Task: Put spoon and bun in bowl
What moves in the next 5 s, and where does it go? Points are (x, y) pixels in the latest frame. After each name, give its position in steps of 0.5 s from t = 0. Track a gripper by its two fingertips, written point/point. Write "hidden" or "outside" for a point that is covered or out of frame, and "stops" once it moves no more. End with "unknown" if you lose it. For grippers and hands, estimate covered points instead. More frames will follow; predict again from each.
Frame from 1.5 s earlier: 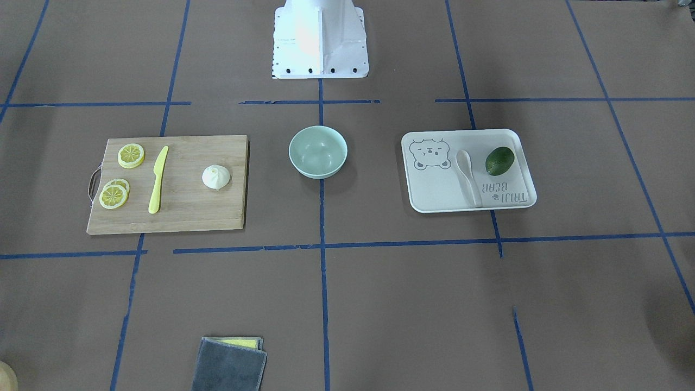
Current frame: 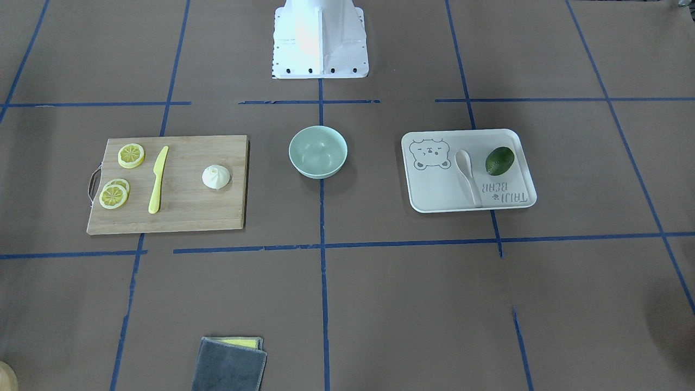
white spoon: (468, 176) (468, 176) (468, 176) (468, 176) (468, 176) (468, 176) (468, 176) (468, 176) (464, 176) (451, 175) (438, 175)
robot's left gripper: outside outside outside/(668, 153) (584, 163)/(541, 145) (530, 173)/(491, 166) (494, 185)/(470, 185) (481, 186)/(458, 186) (480, 186)/(458, 187) (480, 187)/(459, 188) (472, 188)/(466, 189) (461, 184)/(455, 184)

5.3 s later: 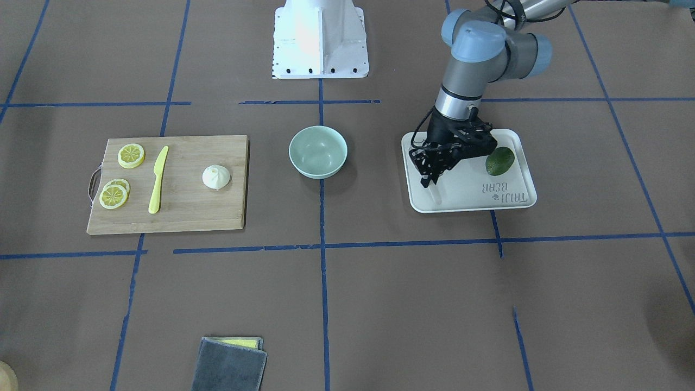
white spoon: (429, 175) (388, 169) (346, 163) (337, 162) (334, 161) (331, 161) (324, 160) stops
robot's left gripper: (431, 185)/(426, 186) (364, 174)/(358, 176) (345, 169)/(340, 171) (337, 165)/(332, 167) (338, 166)/(333, 168) (335, 165)/(330, 167) (346, 158)/(320, 164) (401, 163)/(360, 159) (552, 187)/(505, 180) outside/(676, 167) outside
robot's right gripper: outside outside outside outside outside outside outside outside outside (23, 157)/outside (163, 163)/(117, 178)

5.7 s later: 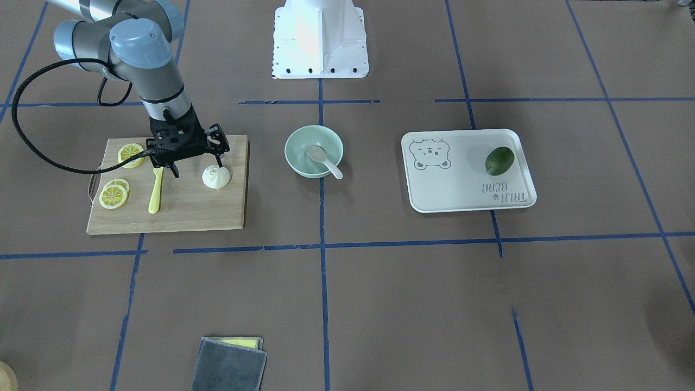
white bun: (216, 176) (218, 176) (219, 176) (220, 176) (255, 168) (289, 159) (305, 155) stops
robot's right gripper: (220, 166)/(180, 176) (228, 166)/(194, 175) (228, 168)/(203, 174) (222, 170)/(217, 171) (267, 155)/(263, 156) (303, 135)/(297, 136) (316, 129)/(289, 135) (272, 153)/(228, 165) (99, 194)/(41, 212) outside outside

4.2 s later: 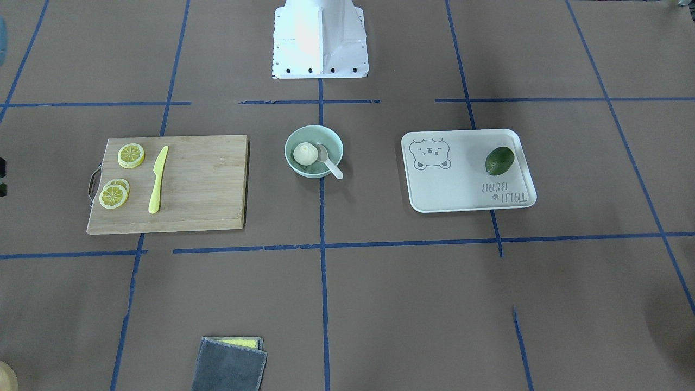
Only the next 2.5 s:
robot's right gripper: (5, 193)/outside outside outside stops

